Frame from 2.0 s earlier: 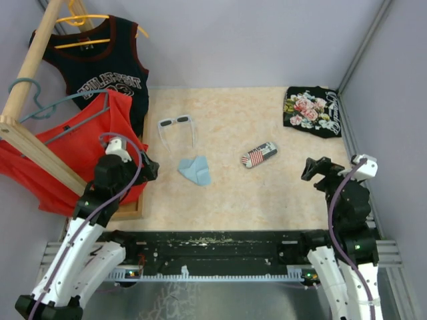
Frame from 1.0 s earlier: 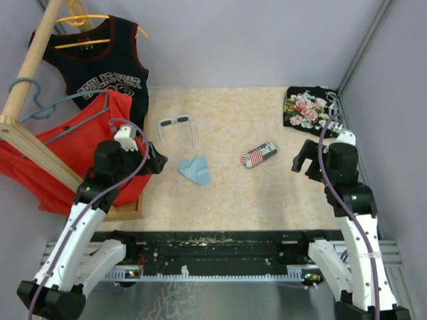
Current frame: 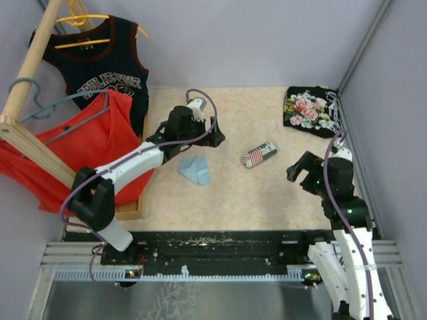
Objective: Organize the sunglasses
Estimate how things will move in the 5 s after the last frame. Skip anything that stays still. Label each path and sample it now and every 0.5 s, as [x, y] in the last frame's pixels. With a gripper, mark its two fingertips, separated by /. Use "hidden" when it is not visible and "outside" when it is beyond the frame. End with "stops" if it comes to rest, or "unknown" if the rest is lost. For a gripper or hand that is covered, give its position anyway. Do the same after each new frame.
flag-print glasses case: [259, 155] [259, 155] [259, 155] [259, 155] [259, 155] [258, 153] [255, 151] [239, 130] [225, 137] [217, 132] [216, 133]
robot's left gripper: [205, 134]/[223, 137] [228, 129]/[243, 135] [257, 145]/[268, 160] [256, 145]/[266, 161] [256, 147]/[264, 162] [256, 150]/[263, 162] [255, 151]/[262, 161] [235, 128]/[244, 136] [221, 134]/[227, 144] [215, 129]/[219, 140] [214, 130]/[216, 144]
robot's right gripper: [289, 169]/[311, 180] [287, 171]/[308, 182] [288, 171]/[309, 182] [285, 172]/[306, 182] [284, 173]/[304, 183] [285, 173]/[304, 183] [285, 172]/[304, 182] [278, 167]/[297, 173] [265, 157]/[278, 151] [243, 149]/[248, 138] [226, 141]/[229, 126]

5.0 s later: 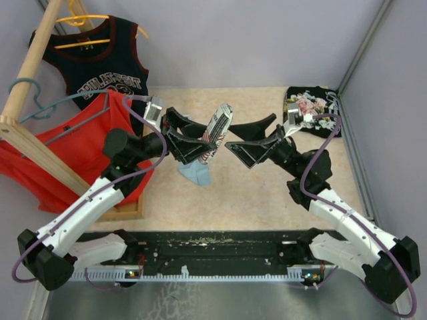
flag-print glasses case: [216, 133] [216, 136] [217, 138] [216, 138] [216, 139] [215, 141] stops
robot's left gripper: [214, 130]/[216, 144] [214, 133]/[216, 146] [216, 135]/[215, 148] [215, 134]/[215, 148] [215, 134]/[215, 148] [212, 136]/[216, 150] [203, 133]/[208, 147] [196, 124]/[202, 134] [204, 132]/[209, 148] [206, 132]/[212, 147] [206, 135]/[212, 149]
robot's right gripper: [226, 142]/[229, 126] [221, 137]/[224, 122] [218, 139]/[217, 123] [217, 139]/[216, 127] [217, 140]/[216, 128] [215, 141]/[215, 130] [213, 142]/[215, 133] [217, 148]/[218, 137] [214, 140]/[220, 132] [213, 143]/[218, 134] [213, 144]/[218, 135]

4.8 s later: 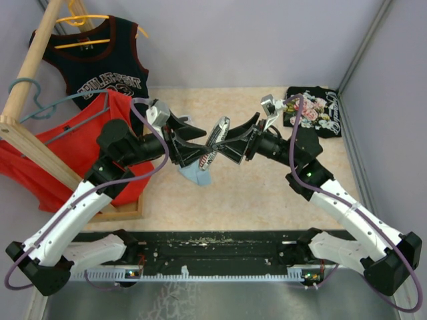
flag-print glasses case: [214, 143] [215, 144] [215, 145] [215, 142] [214, 139] [211, 140] [214, 144] [224, 153] [232, 163] [231, 169] [229, 171]
robot's left gripper: [206, 133]/[212, 148] [206, 136]/[211, 149] [204, 136]/[209, 148] [201, 134]/[207, 145] [194, 128]/[203, 138] [189, 123]/[200, 132] [190, 128]/[201, 138] [182, 130]/[194, 139] [177, 157]/[189, 162] [199, 172]/[209, 174] [215, 171]/[222, 172]
robot's right gripper: [213, 144]/[218, 135] [213, 144]/[218, 135] [213, 146]/[218, 136] [214, 145]/[219, 136] [215, 142]/[221, 134] [213, 149]/[218, 140] [215, 151]/[221, 143] [218, 148]/[228, 142] [228, 161]/[238, 158] [229, 168]/[237, 169] [226, 165]/[234, 167]

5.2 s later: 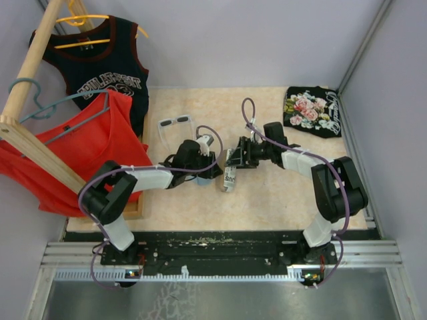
flag-print glasses case: [229, 171] [228, 172] [227, 173] [228, 171] [229, 169] [233, 169] [236, 169] stops
robot's left gripper: [218, 171]/[222, 172] [221, 169]/[221, 169] [221, 171]/[221, 171] [222, 167]/[222, 167] [220, 169]/[223, 169] [220, 169]/[225, 168] [222, 168]/[228, 167] [224, 167]/[231, 166] [218, 156]/[226, 156] [184, 163]/[194, 163] [170, 171]/[182, 169]
robot's right gripper: [226, 165]/[233, 167] [226, 165]/[233, 167] [232, 159]/[243, 161] [246, 150]/[261, 151] [253, 163]/[269, 165] [254, 164]/[270, 165] [254, 164]/[270, 165] [254, 164]/[270, 166] [255, 164]/[271, 165] [249, 168]/[263, 168] [248, 168]/[260, 168]

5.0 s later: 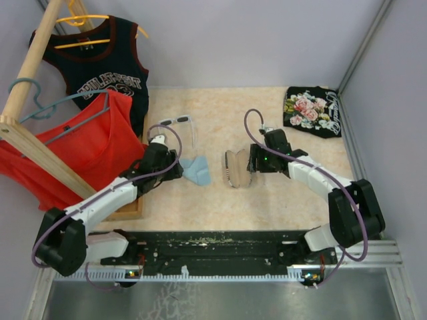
robot's left gripper: [170, 171]/[182, 169] [170, 172]/[181, 170] [172, 172]/[182, 170] [172, 172]/[183, 170] [173, 172]/[183, 171] [173, 171]/[183, 170] [174, 173]/[185, 172] [177, 175]/[187, 174] [181, 177]/[191, 176] [187, 170]/[197, 169] [204, 158]/[212, 157]
robot's right gripper: [248, 169]/[260, 169] [247, 168]/[253, 167] [251, 163]/[252, 163] [248, 158]/[248, 158] [245, 161]/[245, 161] [242, 161]/[242, 161] [238, 162]/[242, 160] [238, 162]/[244, 159] [240, 159]/[247, 156] [254, 170]/[262, 171] [249, 173]/[256, 175]

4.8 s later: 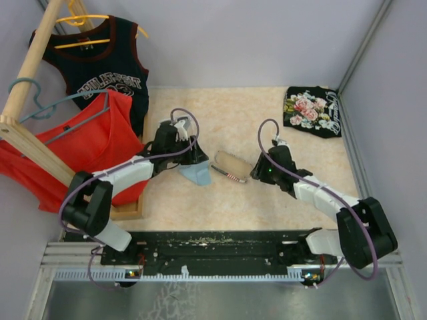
flag-print glasses case: [232, 167] [233, 165] [234, 159] [235, 157] stops
light blue cleaning cloth: [195, 170] [195, 170] [195, 170] [195, 170] [195, 170] [195, 170] [195, 170] [195, 170] [195, 171] [195, 176] [210, 185]
robot's left gripper: [200, 158]/[208, 158] [211, 164]/[218, 164] [215, 166]/[222, 166] [204, 151]/[214, 152] [189, 166]/[201, 166] [179, 166]/[192, 165] [183, 165]/[193, 165] [188, 165]/[197, 166] [190, 167]/[190, 167] [190, 172]/[190, 172] [215, 187]/[215, 187]
robot's right gripper: [251, 174]/[259, 176] [248, 170]/[253, 171] [253, 162]/[254, 163] [255, 154]/[255, 154] [254, 156]/[260, 154] [260, 142]/[269, 142] [264, 156]/[273, 156] [264, 161]/[273, 162] [264, 164]/[272, 165] [265, 166]/[273, 166] [265, 172]/[272, 173]

